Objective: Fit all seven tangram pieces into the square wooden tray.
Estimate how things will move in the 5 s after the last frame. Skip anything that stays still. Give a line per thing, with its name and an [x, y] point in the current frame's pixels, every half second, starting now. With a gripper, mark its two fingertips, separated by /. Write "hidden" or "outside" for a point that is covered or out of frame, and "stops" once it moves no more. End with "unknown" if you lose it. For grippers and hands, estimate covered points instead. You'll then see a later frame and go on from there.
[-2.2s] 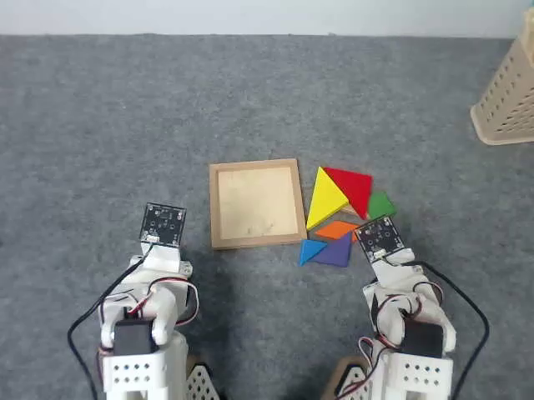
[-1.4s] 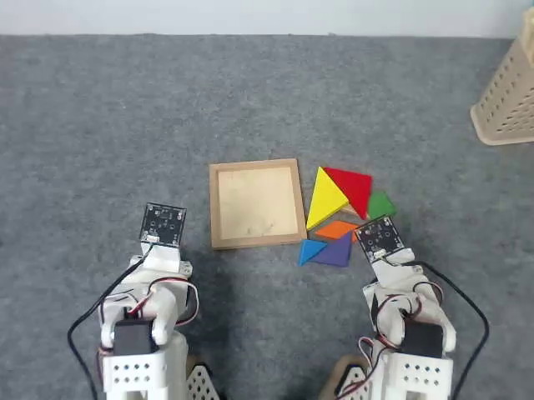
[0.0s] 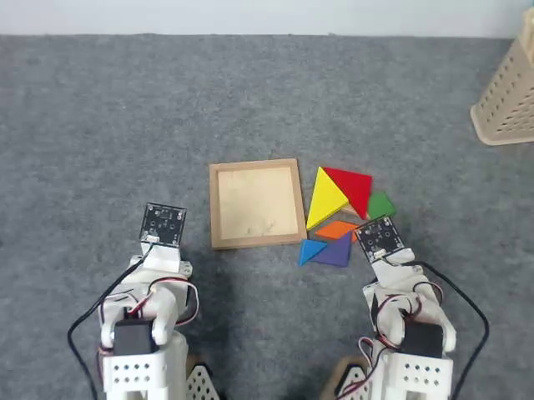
right gripper: [373, 271]/[381, 267] [373, 271]/[381, 267] [373, 271]/[381, 267] [373, 271]/[381, 267] [373, 271]/[381, 267] [373, 271]/[381, 267] [373, 271]/[381, 267] [375, 263]/[383, 259] [367, 247]/[376, 243] [343, 219]/[356, 215] [319, 192]/[335, 187]

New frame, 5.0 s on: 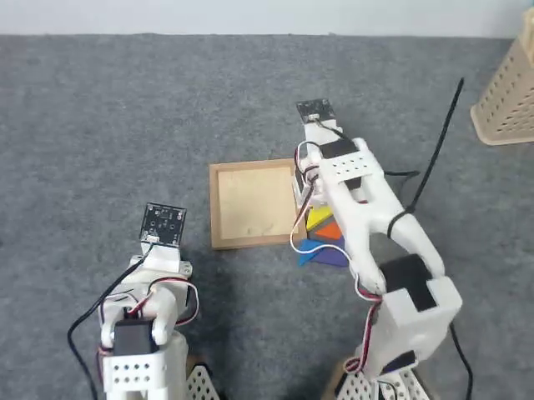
yellow large triangle: [325, 198] [325, 198] [325, 198] [325, 198] [333, 195] [340, 193] [341, 191] [342, 192] [335, 191] [320, 187] hidden
red large triangle: [353, 188] hidden hidden hidden hidden hidden [367, 172] hidden hidden [368, 168] [368, 168]
right gripper: [319, 192]/[335, 187] [318, 192]/[339, 187] [317, 192]/[342, 187] [315, 193]/[345, 187] [324, 192]/[351, 187] [331, 190]/[355, 185] [332, 189]/[354, 180] [335, 190]/[351, 183] [328, 189]/[342, 182] [303, 188]/[316, 179] [269, 202]/[273, 185]

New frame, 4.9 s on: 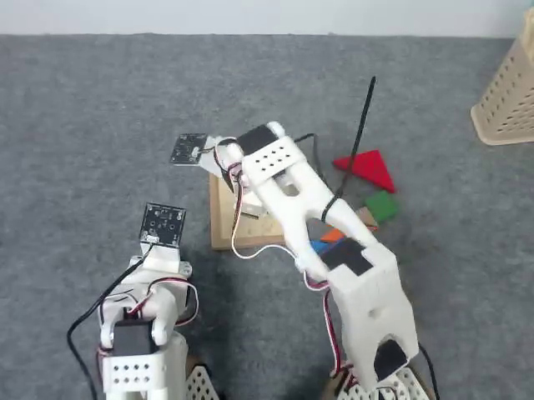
yellow large triangle: hidden [274, 202] [279, 201] [279, 201] [279, 201] [284, 199] [310, 194] [312, 196] [318, 195] [325, 193] [325, 193]
square wooden tray: [257, 203] [257, 203] [257, 203] [257, 203] [257, 203] [265, 202] [292, 196] [291, 197] [293, 196] [301, 195] [301, 195]
orange parallelogram: [348, 232] [348, 232] [348, 232] [348, 232] [348, 232] [350, 233] [360, 236] [360, 236] [364, 236] [370, 238] [370, 238]
right gripper: [270, 204]/[273, 188] [264, 193]/[276, 174] [282, 154]/[296, 142] [290, 165]/[303, 158] [298, 192]/[309, 186] [303, 194]/[313, 189] [327, 188]/[337, 186] [308, 187]/[318, 184] [319, 184]/[329, 181] [332, 174]/[342, 172] [373, 171]/[388, 164]

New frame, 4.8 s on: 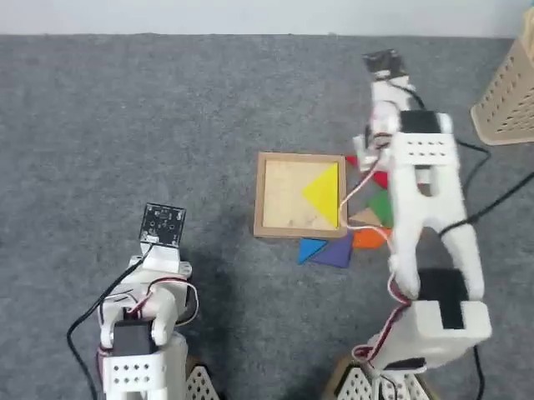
red large triangle: [378, 169] [378, 169] [378, 169] [378, 168] [375, 164] [373, 162] [377, 164] [384, 167] [390, 170] [352, 173] [314, 176]
right gripper: [371, 168]/[385, 167] [374, 175]/[394, 160] [377, 179]/[399, 156] [380, 177]/[398, 157] [383, 166]/[397, 151] [378, 163]/[395, 143] [375, 164]/[394, 142] [377, 167]/[394, 148] [378, 170]/[393, 153] [338, 176]/[349, 158] [299, 182]/[305, 162]

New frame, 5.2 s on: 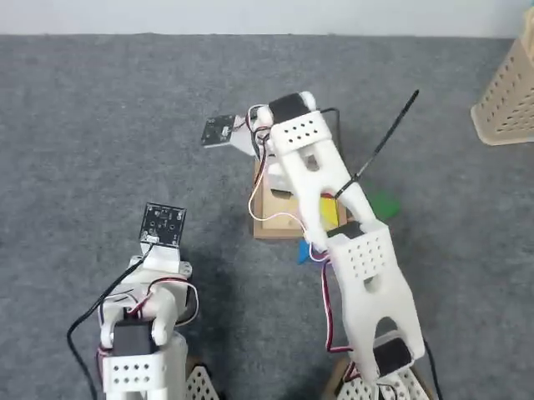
red large triangle: [307, 181] [299, 192] [304, 200] [295, 198] [292, 197] [292, 197] [292, 197] [292, 195] [288, 191] [281, 186] [279, 185]
right gripper: [294, 188]/[297, 168] [285, 200]/[288, 180] [284, 198]/[287, 171] [310, 156]/[325, 139] [321, 160]/[338, 151] [310, 208]/[321, 202] [301, 230]/[309, 223] [299, 226]/[307, 219] [301, 212]/[310, 206] [307, 192]/[316, 186] [302, 192]/[310, 185]

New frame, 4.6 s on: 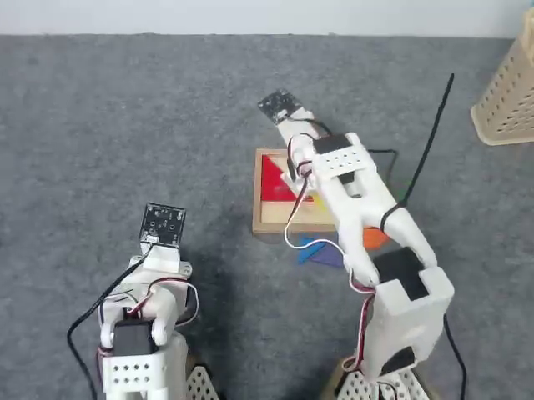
yellow large triangle: [324, 188] hidden hidden hidden hidden hidden [313, 188] [313, 188] [313, 188] [314, 187] [315, 184]
red large triangle: [279, 185] [279, 185] [279, 185] [279, 185] [280, 182] [284, 173] [288, 164] [290, 160] stops
square wooden tray: [299, 191] [299, 191] [299, 191] [298, 192] [297, 191] [293, 189] [290, 186] stops
right gripper: [309, 188]/[317, 182] [300, 193]/[308, 186] [295, 198]/[301, 190] [295, 200]/[300, 192] [301, 194]/[307, 186] [313, 181]/[320, 173] [326, 168]/[333, 161] [334, 163]/[343, 157] [329, 178]/[339, 175] [318, 193]/[328, 189] [321, 196]/[331, 192]

